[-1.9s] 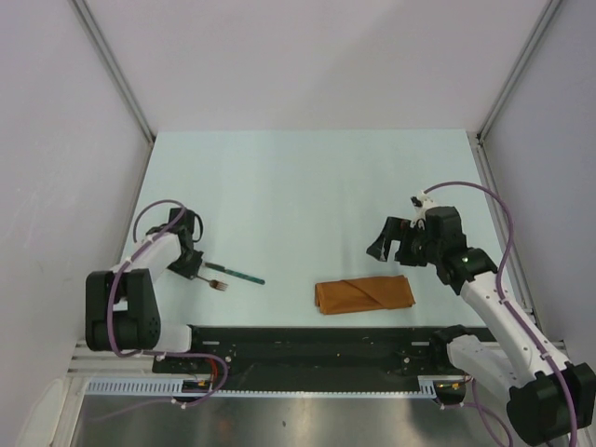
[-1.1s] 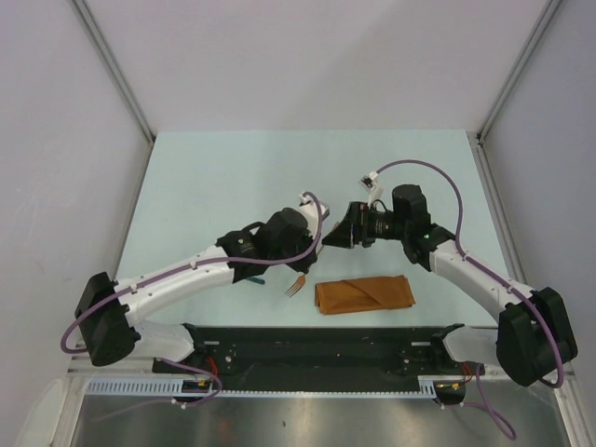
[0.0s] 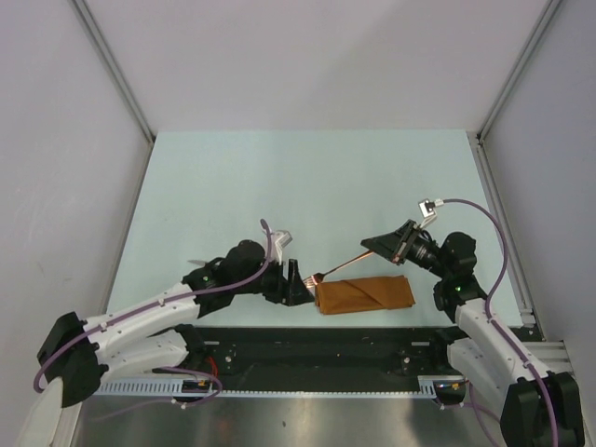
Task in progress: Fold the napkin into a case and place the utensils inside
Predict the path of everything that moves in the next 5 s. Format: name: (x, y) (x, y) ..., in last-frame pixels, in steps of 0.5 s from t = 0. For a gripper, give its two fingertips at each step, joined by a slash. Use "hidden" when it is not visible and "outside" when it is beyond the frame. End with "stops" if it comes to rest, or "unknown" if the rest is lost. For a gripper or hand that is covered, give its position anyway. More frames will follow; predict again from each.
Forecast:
copper fork: (340, 266) (341, 266) (339, 280) (337, 293) (337, 304) (343, 303) (353, 301) (361, 300) stops
robot's left gripper: (298, 292)/(313, 297) (306, 286)/(310, 286) (307, 277)/(307, 277) (300, 299)/(300, 299) (298, 309)/(298, 309) (306, 307)/(306, 307) (315, 304)/(315, 304) (327, 305)/(327, 305) (333, 305)/(333, 305) (298, 291)/(314, 289) (225, 277)/(242, 265)
robot's right gripper: (362, 241)/(362, 241) (362, 243)/(362, 243) (367, 234)/(381, 244) (401, 259)/(424, 276) (402, 266)/(424, 284) (397, 270)/(417, 286) (395, 273)/(412, 288) (394, 273)/(409, 288) (394, 273)/(409, 287) (395, 274)/(412, 288) (403, 258)/(423, 271)

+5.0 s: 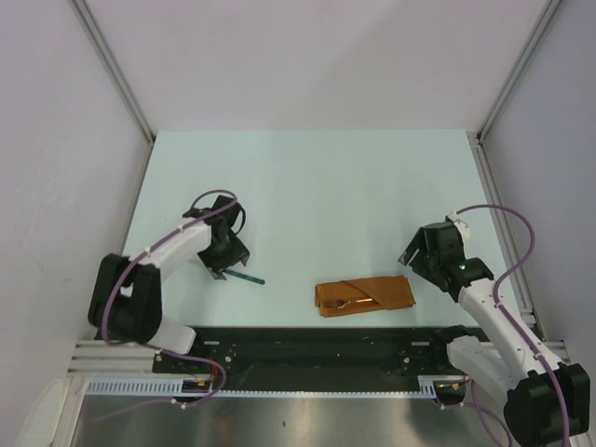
green-handled knife: (226, 271) (229, 268) (276, 255) (298, 257) (315, 274) (324, 293) (328, 310) (331, 318) (319, 291) (319, 287) (319, 283)
robot's left gripper: (225, 277)/(242, 265) (237, 274)/(238, 273) (277, 260)/(277, 260) (302, 269)/(302, 269) (290, 243)/(306, 246) (301, 252)/(308, 259) (309, 270)/(311, 274) (312, 284)/(313, 286) (305, 273)/(305, 273) (291, 279)/(291, 279) (289, 276)/(289, 276)
robot's right gripper: (403, 258)/(423, 271) (398, 252)/(422, 263) (346, 243)/(371, 241) (301, 238)/(316, 237) (310, 249)/(310, 249) (317, 295)/(317, 295) (317, 303)/(317, 303) (318, 307)/(318, 307) (327, 285)/(331, 280) (404, 249)/(419, 265) (403, 258)/(419, 275)

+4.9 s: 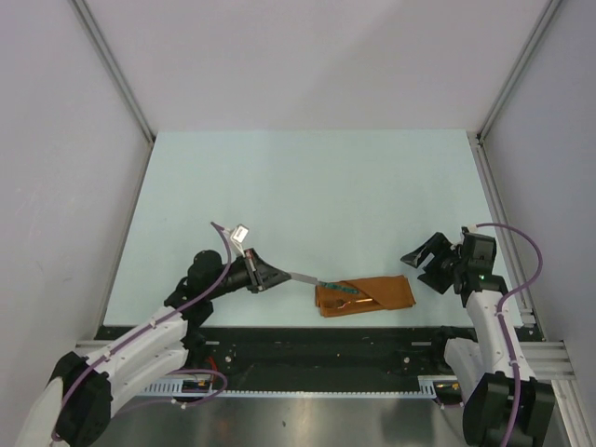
green-handled knife: (319, 283) (318, 284) (316, 282) (313, 268) (308, 256) (310, 257) (332, 273) (337, 276) hidden hidden (340, 283)
robot's left gripper: (290, 275)/(290, 275) (287, 276)/(287, 276) (288, 281)/(288, 281) (282, 269)/(282, 269) (276, 257)/(276, 257) (277, 268)/(278, 269) (290, 258)/(300, 265) (325, 268)/(334, 287) (321, 272)/(329, 291) (322, 280)/(322, 280) (313, 293)/(313, 293)
robot's right gripper: (403, 258)/(419, 275) (404, 258)/(419, 275) (399, 262)/(415, 278) (355, 230)/(380, 246) (319, 242)/(334, 264) (320, 243)/(321, 245) (350, 256)/(351, 258) (358, 261)/(359, 264) (357, 261)/(358, 263) (357, 259)/(357, 261) (381, 241)/(399, 265)

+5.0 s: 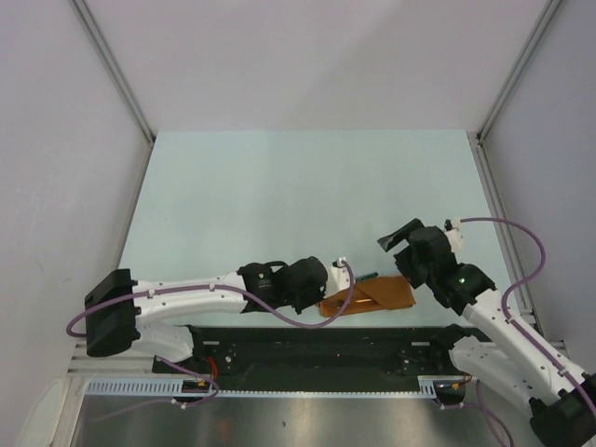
green-handled knife: (340, 283) (324, 292) (330, 287) (336, 282) (338, 276) (340, 270) (348, 271) (353, 269) (354, 268) (353, 269) (347, 261)
robot's left gripper: (313, 293)/(313, 293) (306, 296)/(306, 296) (310, 294)/(310, 294) (311, 292)/(311, 292) (310, 291)/(310, 291) (313, 274)/(322, 288) (329, 265)/(334, 280) (340, 271)/(347, 290) (339, 269)/(344, 287) (338, 271)/(338, 272) (328, 265)/(329, 267)
robot's right gripper: (381, 241)/(399, 265) (422, 269)/(431, 283) (385, 244)/(407, 264) (334, 273)/(346, 292) (331, 278)/(331, 278) (352, 260)/(352, 260) (365, 264)/(365, 264) (368, 262)/(368, 262) (367, 262)/(367, 262) (365, 262)/(365, 262) (364, 250)/(370, 264)

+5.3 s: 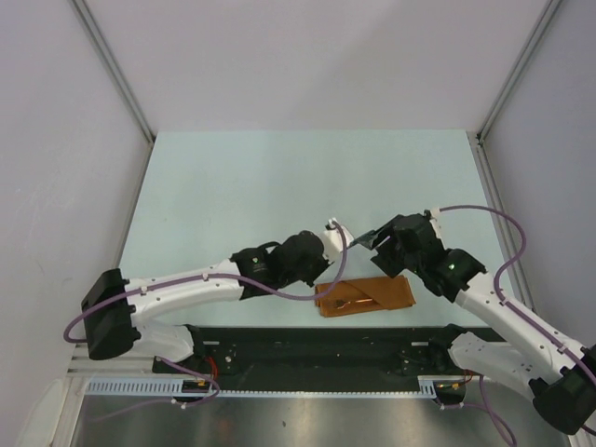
green-handled knife: (341, 252) (339, 269) (335, 282) (329, 291) (331, 287) (326, 298) (324, 301) (324, 301) (326, 298) (331, 284) (332, 294)
robot's left gripper: (322, 260)/(323, 262) (318, 275)/(319, 276) (313, 293)/(314, 294) (306, 301)/(307, 302) (312, 292)/(312, 293) (305, 282)/(309, 286) (296, 306)/(307, 318) (300, 310)/(308, 319) (304, 311)/(308, 316) (306, 302)/(308, 305) (301, 306)/(302, 309)
robot's right gripper: (361, 240)/(373, 257) (353, 234)/(378, 252) (404, 241)/(426, 263) (403, 248)/(426, 269) (359, 256)/(379, 274) (347, 254)/(366, 271) (362, 245)/(381, 262) (370, 249)/(388, 267) (374, 251)/(392, 269) (374, 251)/(392, 269) (396, 252)/(415, 271)

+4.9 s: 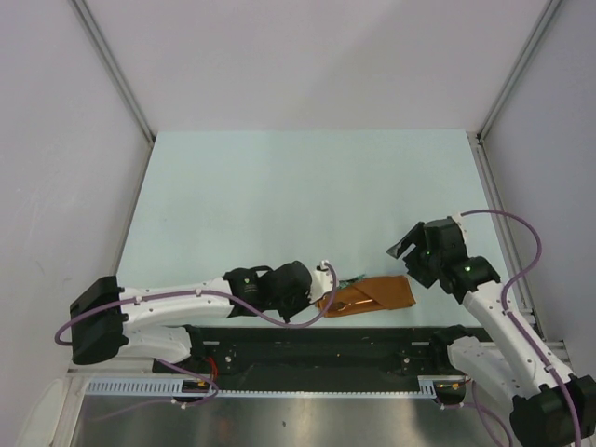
green-handled knife: (328, 289) (333, 301) (328, 305) (328, 304) (333, 300) hidden hidden hidden hidden hidden hidden
robot's left gripper: (301, 304)/(302, 307) (302, 309)/(303, 313) (297, 313)/(298, 317) (297, 311)/(298, 315) (302, 307)/(303, 311) (313, 301)/(313, 304) (321, 297)/(321, 300) (328, 295)/(329, 298) (335, 295)/(336, 298) (339, 294)/(339, 297) (340, 278)/(343, 298)
robot's right gripper: (390, 251)/(408, 270) (408, 261)/(428, 281) (406, 260)/(426, 279) (403, 261)/(423, 280) (401, 264)/(421, 283) (399, 270)/(417, 288) (394, 272)/(411, 289) stops

